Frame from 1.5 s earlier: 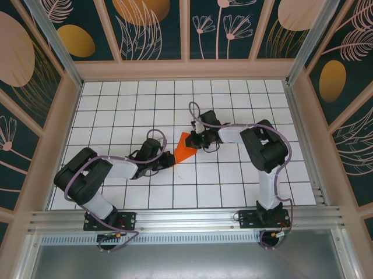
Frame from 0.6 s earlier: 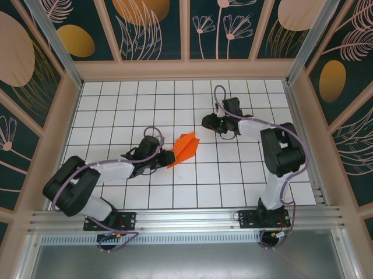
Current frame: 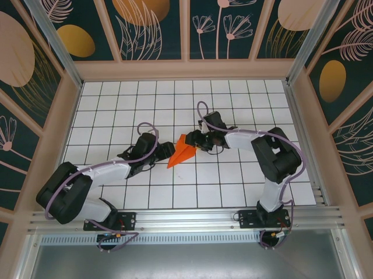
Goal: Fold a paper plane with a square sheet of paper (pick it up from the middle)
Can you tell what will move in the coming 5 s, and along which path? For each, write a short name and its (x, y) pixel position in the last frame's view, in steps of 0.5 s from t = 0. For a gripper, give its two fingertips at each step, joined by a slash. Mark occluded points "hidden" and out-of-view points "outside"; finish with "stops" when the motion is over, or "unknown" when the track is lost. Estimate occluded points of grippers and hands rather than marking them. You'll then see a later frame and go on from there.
orange folded paper: (183, 150) (182, 150) (182, 150) (181, 148) (189, 127) (187, 127) (184, 128) (182, 128) (173, 128) (145, 122) (153, 138)
robot's left gripper: (163, 151)/(173, 147) (167, 155)/(175, 153) (169, 155)/(174, 153) (169, 154)/(176, 151) (162, 139)/(173, 134) (169, 140)/(178, 135) (177, 137)/(181, 134) (178, 136)/(179, 135) (175, 137)/(175, 137) (142, 131)/(144, 130) (148, 142)/(152, 142)
robot's right gripper: (186, 142)/(193, 145) (184, 144)/(190, 147) (180, 144)/(184, 147) (181, 145)/(181, 145) (188, 125)/(188, 125) (185, 124)/(185, 124) (181, 125)/(182, 125) (182, 126)/(182, 126) (191, 121)/(196, 125) (204, 117)/(212, 120) (205, 118)/(213, 122)

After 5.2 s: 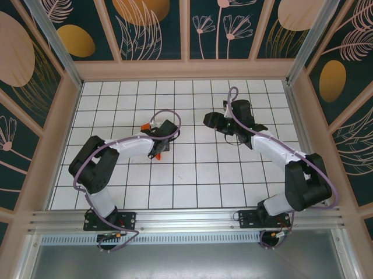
orange folded paper: (153, 138) (154, 138) (155, 139) (157, 139) (168, 144) (174, 147) stops
robot's left gripper: (152, 143)/(160, 143) (143, 136)/(159, 131) (129, 147)/(142, 138) (132, 148)/(145, 138) (142, 149)/(152, 142) (156, 154)/(165, 148) (159, 155)/(167, 148) (162, 155)/(169, 149) (167, 155)/(172, 151) (168, 154)/(173, 149) (166, 153)/(173, 148)
robot's right gripper: (205, 120)/(213, 123) (186, 132)/(194, 133) (154, 146)/(158, 146) (160, 145)/(164, 145) (178, 153)/(181, 153) (179, 150)/(181, 149) (178, 148)/(180, 148) (182, 148)/(184, 148) stops

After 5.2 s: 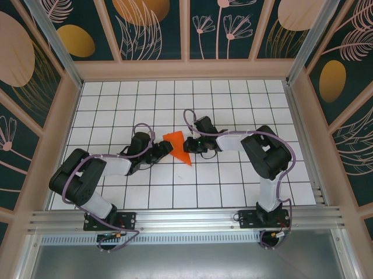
orange folded paper: (177, 146) (177, 146) (178, 145) (178, 140) (178, 139) (178, 139) (178, 139) (177, 139) (175, 138) (177, 138) (179, 141)
robot's left gripper: (166, 154)/(172, 148) (169, 152)/(174, 147) (172, 150)/(172, 150) (172, 144)/(172, 144) (172, 143)/(172, 143) (173, 142)/(173, 142) (172, 142)/(173, 142) (172, 142)/(173, 142) (167, 143)/(173, 140) (159, 138)/(169, 131) (163, 137)/(171, 133)
robot's right gripper: (184, 149)/(186, 149) (184, 149)/(186, 149) (184, 145)/(188, 145) (183, 148)/(189, 145) (180, 154)/(184, 149) (176, 153)/(179, 149) (173, 153)/(178, 146) (174, 151)/(177, 147) (176, 149)/(176, 149) (178, 145)/(179, 145) (182, 143)/(182, 143)

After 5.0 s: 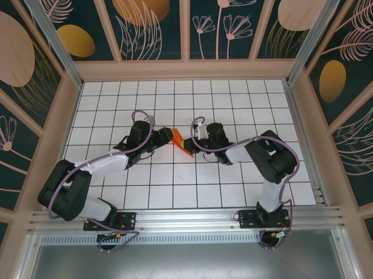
robot's left gripper: (164, 137)/(172, 133) (170, 140)/(177, 138) (174, 138)/(180, 136) (178, 138)/(183, 136) (181, 139)/(186, 137) (180, 140)/(185, 138) (180, 140)/(185, 138) (180, 139)/(185, 137) (181, 138)/(185, 137) (181, 138)/(185, 136) (180, 132)/(184, 131)
robot's right gripper: (182, 143)/(182, 143) (184, 141)/(184, 141) (188, 142)/(188, 142) (188, 144)/(188, 144) (187, 145)/(187, 145) (187, 144)/(189, 146) (188, 147)/(192, 148) (185, 149)/(190, 148) (184, 146)/(188, 146) (186, 147)/(186, 147) (186, 144)/(187, 144)

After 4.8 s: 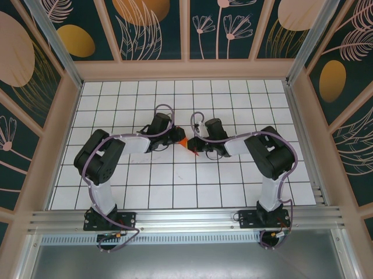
robot's left gripper: (180, 136)/(184, 134) (179, 135)/(183, 134) (181, 137)/(184, 135) (180, 139)/(183, 138) (179, 141)/(182, 140) stops
robot's right gripper: (187, 145)/(187, 145) (187, 146)/(187, 146) (187, 147)/(187, 147) (186, 147)/(187, 147) (186, 147)/(186, 147) (186, 147)/(186, 147) (186, 147)/(187, 147) (187, 147)/(188, 148) (189, 149)/(189, 149) (190, 149)/(192, 150) (190, 151)/(192, 152)

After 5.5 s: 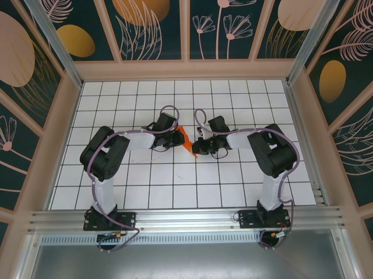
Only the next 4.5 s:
robot's right gripper: (192, 152)/(192, 152) (194, 151)/(194, 151) (195, 151)/(195, 151) (194, 151)/(195, 151) (194, 151)/(195, 151) (195, 145)/(196, 146) (195, 149)/(198, 150) (196, 152)/(197, 152) (193, 143)/(195, 144) (193, 150)/(194, 150)

